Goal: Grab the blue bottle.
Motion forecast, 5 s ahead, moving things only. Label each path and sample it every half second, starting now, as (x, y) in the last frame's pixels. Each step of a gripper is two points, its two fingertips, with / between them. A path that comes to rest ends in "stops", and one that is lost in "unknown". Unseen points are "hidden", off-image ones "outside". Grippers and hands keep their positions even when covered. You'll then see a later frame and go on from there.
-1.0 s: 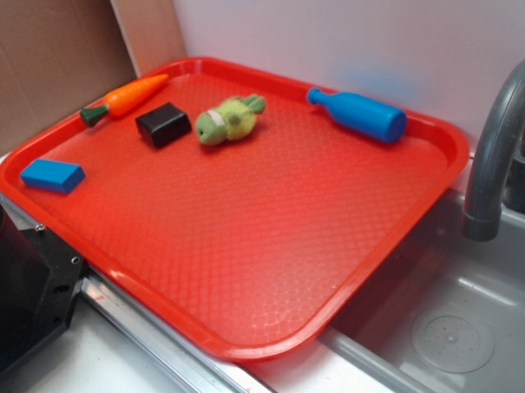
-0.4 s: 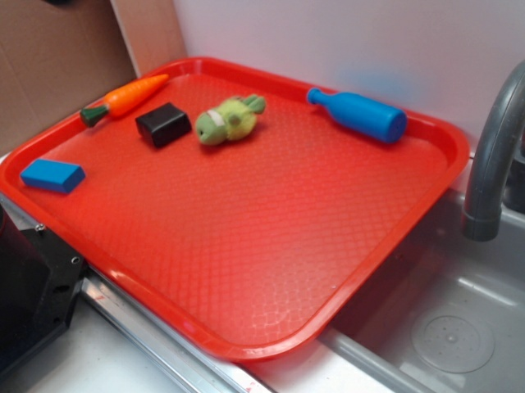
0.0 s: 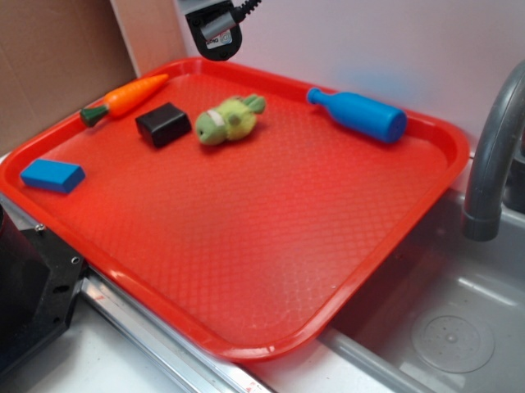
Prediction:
blue plastic bottle: (361, 115) (361, 115) (361, 115) (360, 115) (360, 115) (359, 115) (360, 115) (360, 115) (361, 115) (354, 127) (337, 134)
robot's right gripper: outside/(231, 29) outside/(234, 29) (306, 14)/(323, 64) (351, 61)/(362, 105) (367, 83)/(376, 126) (372, 89)/(382, 128) (344, 82)/(353, 127) (349, 73)/(358, 119) (362, 88)/(382, 131) (375, 89)/(389, 129) (353, 94)/(364, 136)

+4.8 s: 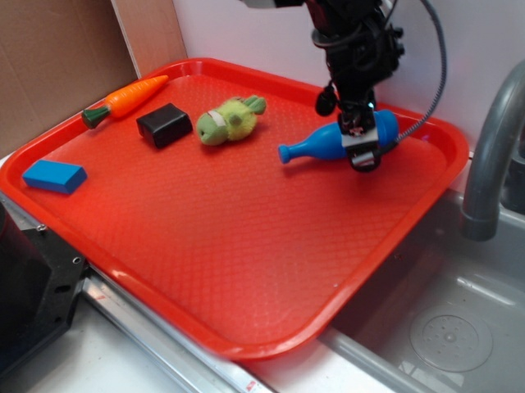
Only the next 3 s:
blue plastic bottle: (345, 138) (327, 127) (319, 118) stops
robot's right gripper: (368, 95)/(378, 135) (347, 124)/(360, 158) (330, 108)/(349, 143) (325, 46)/(345, 84) (311, 77)/(325, 111) (315, 114)/(328, 144) (320, 94)/(342, 122)

